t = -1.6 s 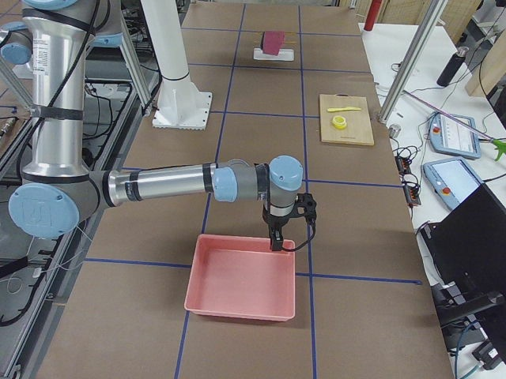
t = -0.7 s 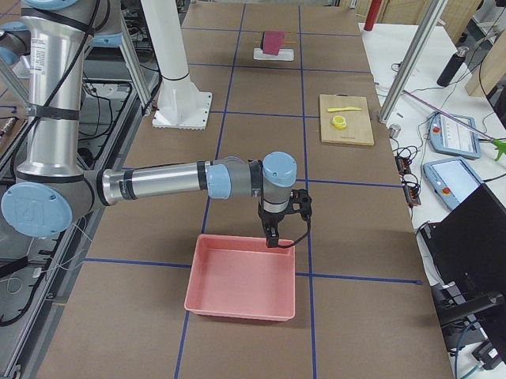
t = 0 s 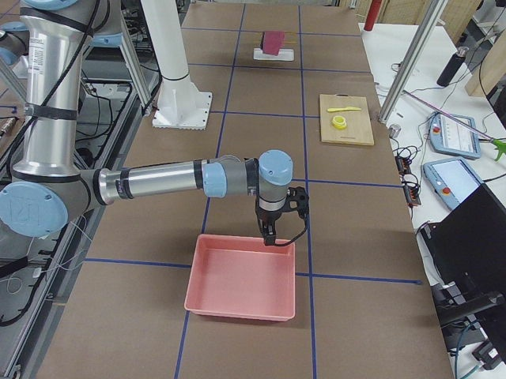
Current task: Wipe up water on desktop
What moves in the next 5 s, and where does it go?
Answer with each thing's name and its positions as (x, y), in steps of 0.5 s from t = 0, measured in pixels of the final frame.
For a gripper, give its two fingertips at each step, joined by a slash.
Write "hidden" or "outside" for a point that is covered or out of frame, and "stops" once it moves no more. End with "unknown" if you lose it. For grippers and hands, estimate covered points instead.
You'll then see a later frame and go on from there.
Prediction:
robot's left gripper: outside outside outside (283, 7)/(282, 11) (280, 19)/(280, 23) (277, 25)/(277, 30) (275, 30)/(275, 34) (275, 32)/(275, 35) stops

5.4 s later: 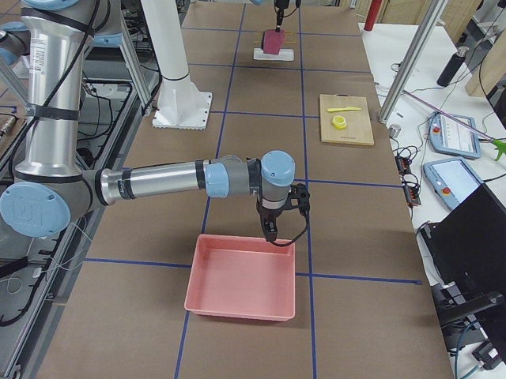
pink cloth: (273, 42) (276, 39) (279, 43) (282, 64) (286, 83) (287, 86) (289, 89) (290, 92) (286, 92) (282, 92) (279, 92)
robot's left gripper: (275, 35)/(275, 35) (276, 30)/(276, 30) (285, 35)/(285, 35) (285, 59)/(285, 59) (287, 74)/(287, 74) (291, 78)/(291, 78) (291, 82)/(291, 82) (290, 83)/(290, 83) (287, 83)/(287, 83) (284, 83)/(284, 83) (279, 82)/(279, 82)
robot's right gripper: (265, 211)/(268, 237) (266, 208)/(270, 233) (268, 196)/(273, 221) (269, 180)/(278, 203) (268, 150)/(281, 169) (268, 119)/(282, 134) (263, 96)/(278, 107) (260, 89)/(274, 99) (261, 88)/(274, 98) (261, 85)/(274, 94) (262, 84)/(274, 93)

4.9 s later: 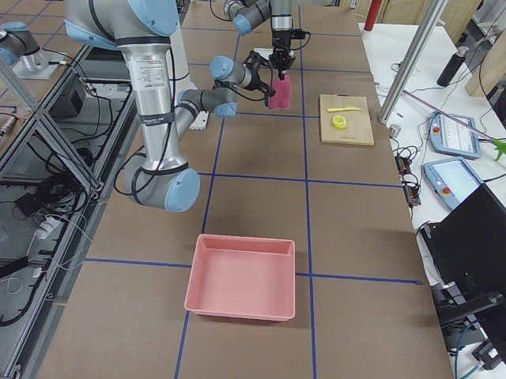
pink cloth: (279, 92) (277, 91) (276, 89) (275, 88) (274, 88) (272, 106) (270, 125) (263, 138) (255, 151) (248, 147) (242, 129)
robot's left gripper: (279, 82)/(280, 83) (276, 80)/(277, 80) (275, 79)/(276, 79) (275, 79)/(276, 79) (274, 77)/(276, 77) (278, 67)/(288, 67) (284, 57)/(296, 58) (285, 48)/(293, 51) (292, 32)/(298, 35) (294, 26)/(298, 29) (291, 17)/(293, 21)
robot's right gripper: (262, 84)/(274, 93) (263, 84)/(276, 93) (264, 84)/(275, 93) (267, 86)/(272, 89) (269, 86)/(270, 86) (267, 92)/(267, 93) (266, 123)/(267, 124) (261, 155)/(261, 156) (253, 161)/(253, 161) (245, 131)/(245, 131) (239, 121)/(239, 122)

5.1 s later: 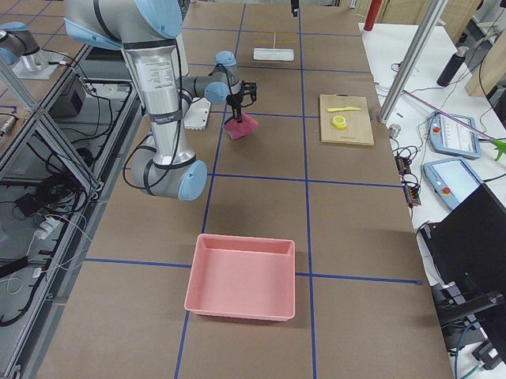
pink cloth: (241, 126) (243, 141) (245, 157) (241, 146) (238, 137) (242, 155) (245, 176) (245, 206) (244, 235) (237, 254) (237, 268)
robot's left gripper: (291, 16)/(292, 20) (290, 14)/(292, 18) (295, 6)/(297, 12) outside/(294, 6) stops
robot's right gripper: (240, 124)/(240, 125) (246, 157)/(246, 157) (246, 162)/(246, 162) (240, 137)/(240, 138) (237, 128)/(237, 129) (245, 157)/(246, 158) (247, 172)/(247, 173) (255, 192)/(255, 193) (245, 227)/(245, 229) (238, 248)/(238, 250) (238, 238)/(240, 257)

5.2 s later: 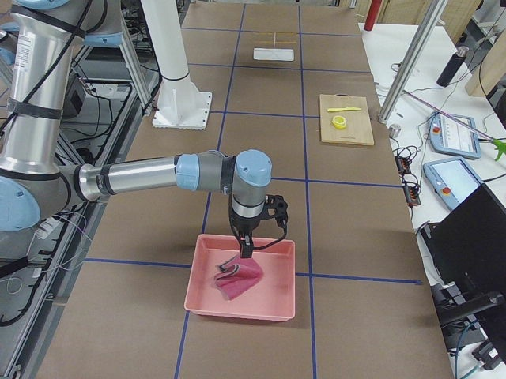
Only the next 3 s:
robot's left gripper: outside/(294, 5) outside/(292, 1) outside outside outside stops
robot's right gripper: (242, 229)/(246, 255) (252, 223)/(255, 249) (258, 223)/(260, 249) stops

